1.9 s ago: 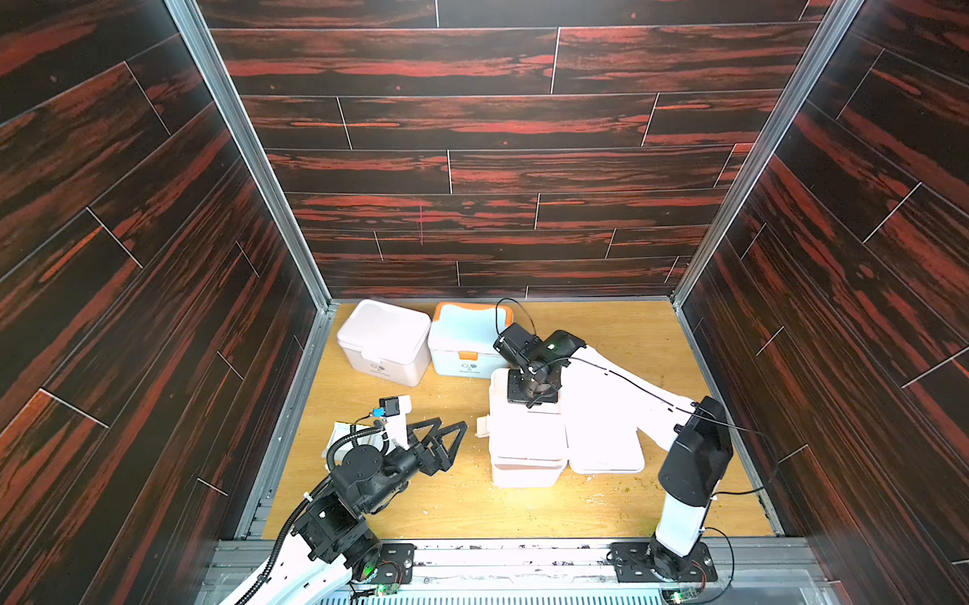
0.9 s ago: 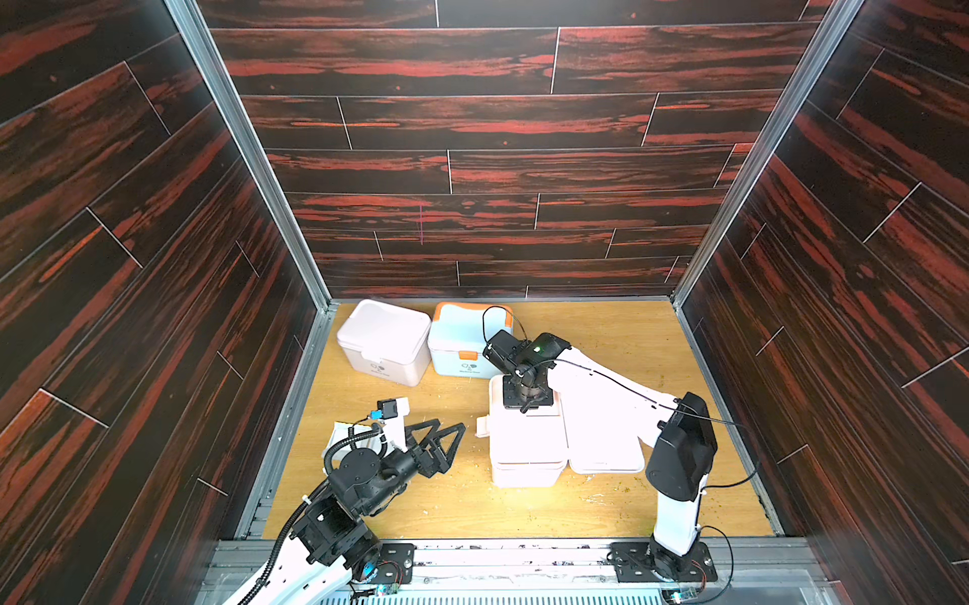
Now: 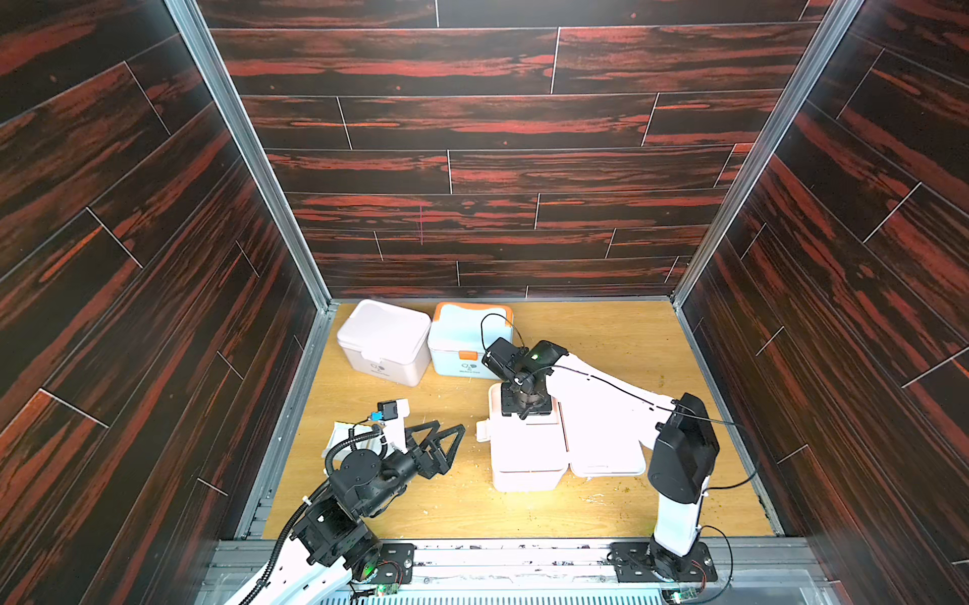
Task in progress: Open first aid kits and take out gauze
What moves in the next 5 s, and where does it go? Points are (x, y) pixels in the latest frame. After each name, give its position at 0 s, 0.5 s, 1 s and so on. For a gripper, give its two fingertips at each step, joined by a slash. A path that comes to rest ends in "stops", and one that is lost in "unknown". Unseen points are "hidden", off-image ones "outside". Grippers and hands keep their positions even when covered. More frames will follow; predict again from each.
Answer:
white first aid kit with hinged lid: (563, 434) (563, 434) (563, 434) (563, 434) (563, 434) (570, 426) (571, 421) (560, 423) (549, 427) stops
robot's left gripper: (439, 423)/(463, 428) (450, 414)/(476, 417) (493, 405)/(527, 409) (509, 418)/(546, 422) (521, 425)/(558, 429) (527, 423)/(563, 425) (543, 420)/(576, 418) (529, 413)/(560, 412) (474, 406)/(510, 405) (457, 412)/(495, 408) (462, 419)/(491, 409)
robot's right gripper: (511, 409)/(535, 408) (522, 398)/(564, 397) (571, 401)/(611, 406) (614, 398)/(643, 418) (610, 407)/(628, 431) (616, 387)/(632, 408) (616, 371)/(624, 387) (588, 377)/(594, 387) (553, 396)/(564, 400) (563, 389)/(590, 396) (536, 405)/(556, 401)

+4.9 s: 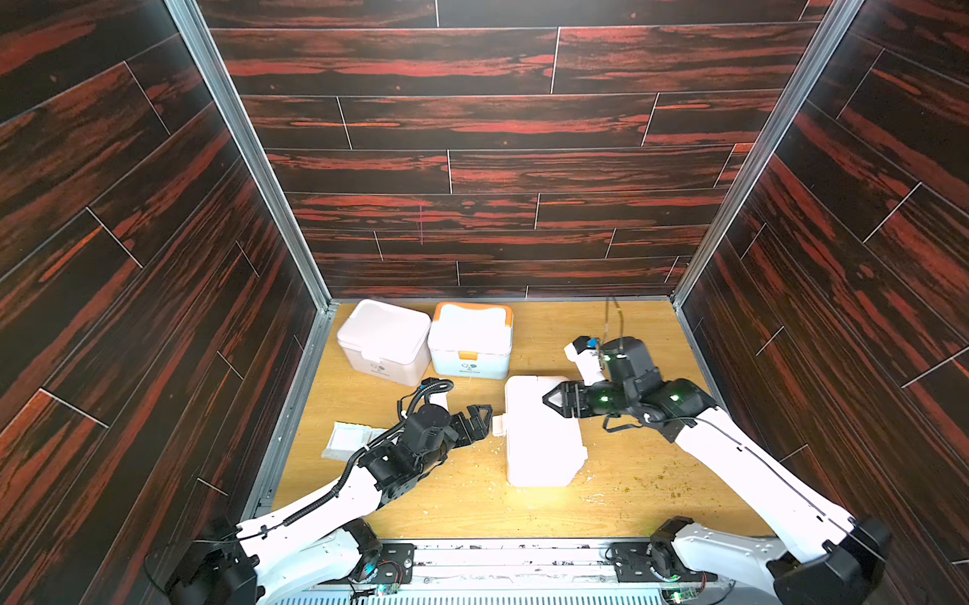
robot's left gripper: (460, 418)/(491, 409) (477, 423)/(497, 410) (502, 425)/(513, 411) (509, 424)/(518, 412) (501, 422)/(510, 410) (480, 417)/(498, 408) (497, 412)/(506, 411) (500, 416)/(508, 416) (500, 418)/(508, 418) (501, 419)/(510, 419) (501, 419)/(524, 417)
robot's right gripper: (544, 399)/(564, 398) (528, 415)/(546, 408) (531, 416)/(546, 410) (532, 416)/(547, 410) (531, 417)/(545, 412) (535, 407)/(556, 400) (557, 405)/(580, 403) (559, 416)/(580, 414) stops

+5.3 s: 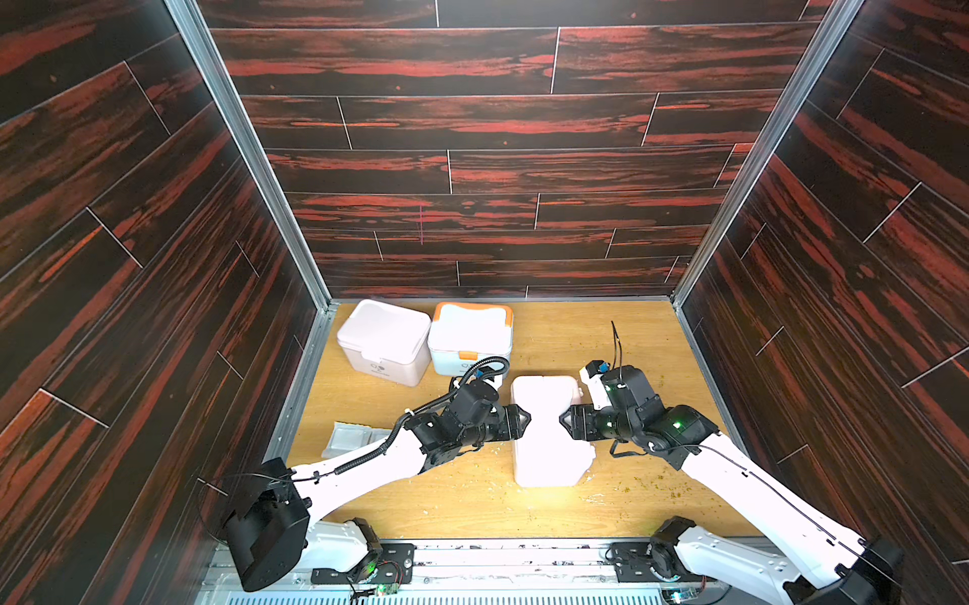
white first aid kit with hinged lid: (551, 431) (561, 428) (570, 427) (583, 424) (605, 419) (627, 413) (649, 411) (669, 409) (689, 408) (698, 407) (698, 407)
robot's left gripper: (508, 421)/(531, 419) (518, 419)/(539, 415) (521, 415)/(550, 413) (446, 391)/(483, 389) (415, 397)/(453, 392) (416, 397)/(454, 394) (418, 399)/(456, 395) (421, 398)/(457, 395) (421, 399)/(457, 396) (419, 398)/(456, 396) (420, 368)/(460, 363)
robot's right gripper: (560, 420)/(584, 417) (563, 414)/(593, 413) (577, 405)/(613, 405) (531, 426)/(550, 417) (500, 428)/(515, 423) (544, 418)/(559, 417) (598, 399)/(615, 402) (620, 382)/(637, 388) (631, 390)/(648, 396) (620, 380)/(645, 389) (564, 362)/(593, 370)

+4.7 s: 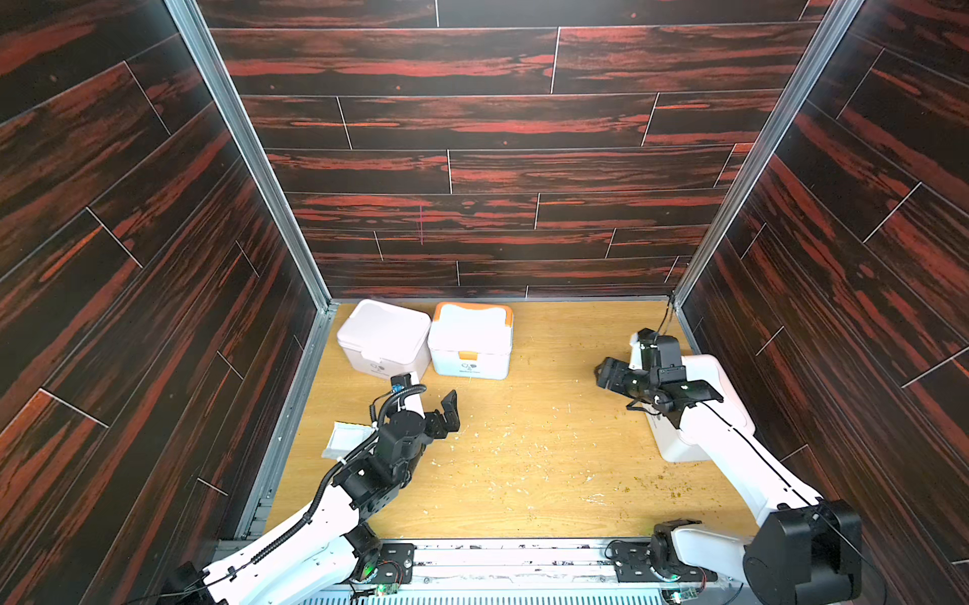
light blue and orange first aid kit: (471, 340) (472, 340) (472, 340) (488, 342) (501, 347) (504, 360) (509, 379) (516, 388) (518, 389) (514, 397) (519, 411)
robot's left gripper: (416, 396)/(454, 393) (421, 349)/(461, 341) (425, 326)/(460, 317) (444, 333)/(476, 325) (461, 342)/(492, 334) (463, 343)/(492, 334) (470, 359)/(500, 350) (445, 374)/(477, 364) (455, 400)/(485, 389) (458, 395)/(487, 382) (479, 402)/(507, 391)
robot's right gripper: (597, 370)/(626, 380) (552, 350)/(577, 358) (536, 328)/(554, 338) (531, 325)/(548, 334) (528, 313)/(548, 319) (525, 331)/(542, 336) (527, 398)/(544, 401) (546, 400)/(575, 403) (538, 349)/(563, 353) (535, 380)/(557, 382) (537, 405)/(560, 405)

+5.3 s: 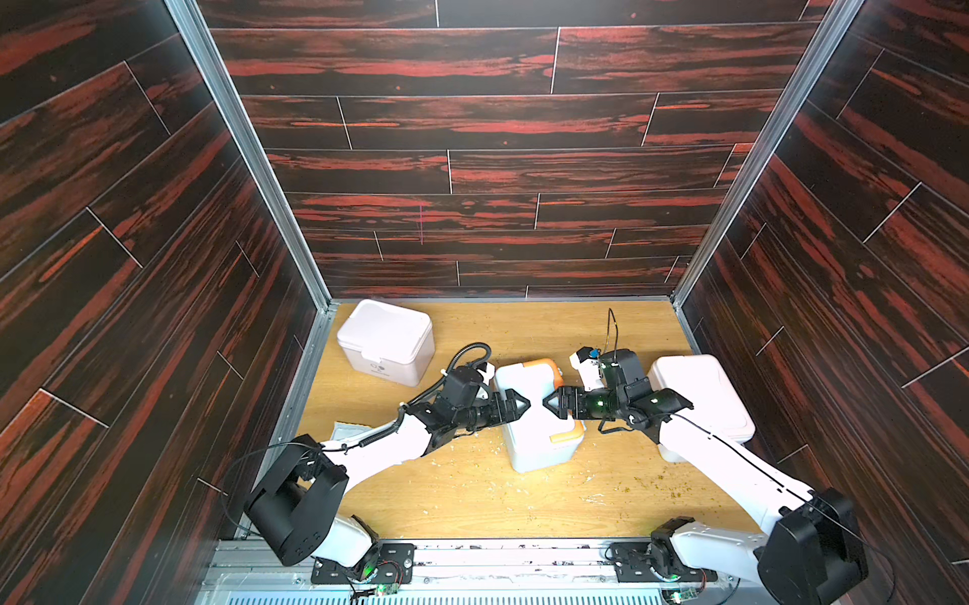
light blue and orange first aid kit: (539, 414) (556, 423) (574, 425) stops
robot's left gripper: (502, 413)/(530, 405) (518, 418)/(547, 412) (535, 416)/(560, 407) (512, 423)/(533, 412) (532, 421)/(540, 411) (537, 415)/(543, 405) (535, 417)/(541, 407) (532, 410)/(536, 402) (528, 415)/(536, 405) stops
robot's right gripper: (544, 402)/(571, 403) (560, 413)/(589, 415) (576, 400)/(613, 405) (568, 405)/(592, 405) (557, 412)/(573, 410) (555, 410)/(570, 408) (553, 405)/(568, 404) (552, 404)/(567, 403) (559, 409)/(570, 407) (554, 415)/(565, 413) (550, 408)/(561, 407)

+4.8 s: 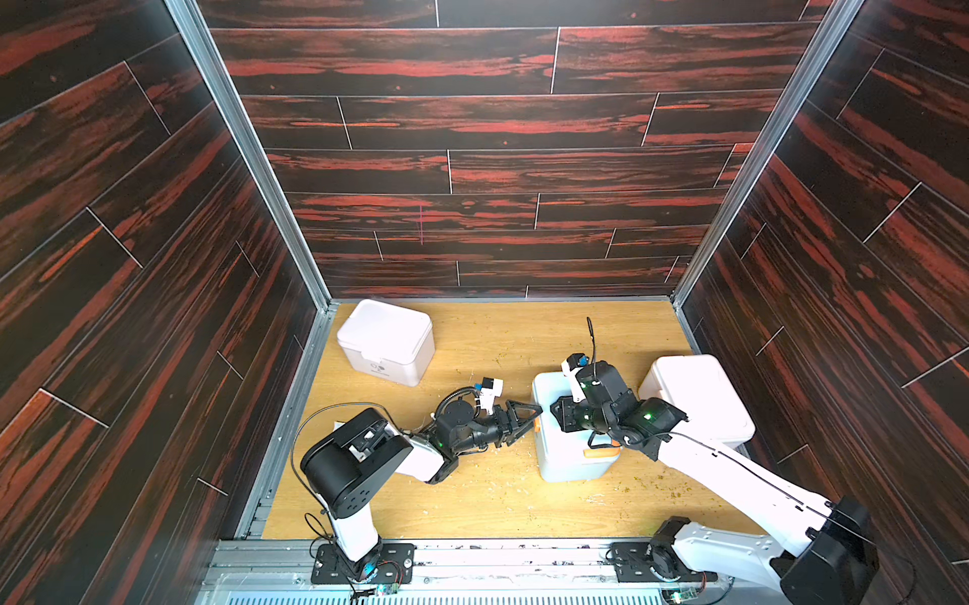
robot's right gripper: (551, 411)/(562, 410) (550, 407)/(561, 406) (556, 417)/(568, 416) (549, 410)/(560, 409) (548, 409)/(561, 409) (547, 415)/(559, 415) (555, 417)/(568, 417) (553, 414)/(566, 415) (550, 411)/(563, 412) (552, 411)/(565, 413) (568, 420)/(595, 422)

